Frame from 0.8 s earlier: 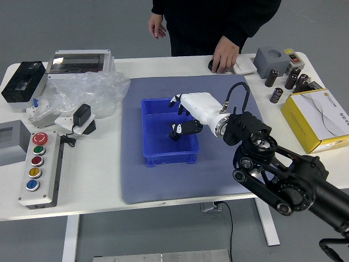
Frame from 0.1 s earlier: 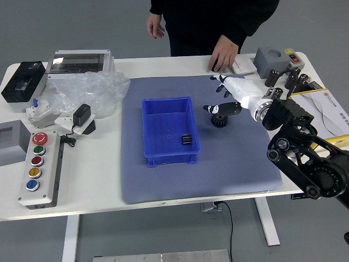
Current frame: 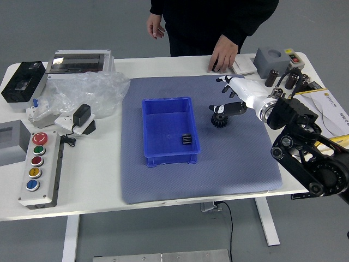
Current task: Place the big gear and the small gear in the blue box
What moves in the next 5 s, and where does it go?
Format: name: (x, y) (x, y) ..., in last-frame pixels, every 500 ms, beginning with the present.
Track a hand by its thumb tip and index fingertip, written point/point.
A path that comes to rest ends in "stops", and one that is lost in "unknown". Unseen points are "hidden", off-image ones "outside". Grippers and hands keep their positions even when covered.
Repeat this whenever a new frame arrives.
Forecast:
big black gear: (219, 120) (219, 120) (219, 120) (219, 120) (219, 120) (219, 120) (219, 120) (219, 120) (219, 120) (226, 112) (230, 98)
white robot hand: (210, 108)/(216, 80) (214, 118)/(217, 92) (217, 126)/(217, 102) (214, 128)/(212, 106) (215, 128)/(212, 106) (219, 125)/(215, 104) (222, 129)/(218, 108) (220, 130)/(217, 111) (218, 130)/(215, 112) (223, 122)/(222, 105) (228, 109)/(227, 91)

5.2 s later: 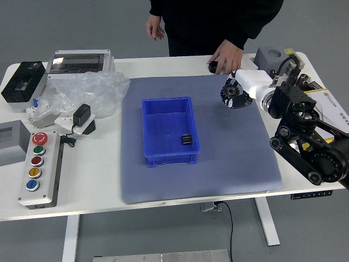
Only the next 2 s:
big black gear: (230, 92) (189, 100) (171, 115) (176, 131) (178, 131)
white robot hand: (228, 104)/(226, 85) (189, 112)/(185, 91) (170, 126)/(166, 106) (173, 115)/(177, 86) (183, 105)/(193, 72)
human hand on the left: (154, 37)/(155, 41) (154, 38)/(156, 41) (153, 35)/(154, 38) (157, 27)/(155, 30) (162, 28)/(160, 31)
human hand on the right: (209, 62)/(216, 74) (209, 62)/(219, 75) (208, 59)/(218, 75) (228, 65)/(238, 75) (230, 72)/(244, 87)

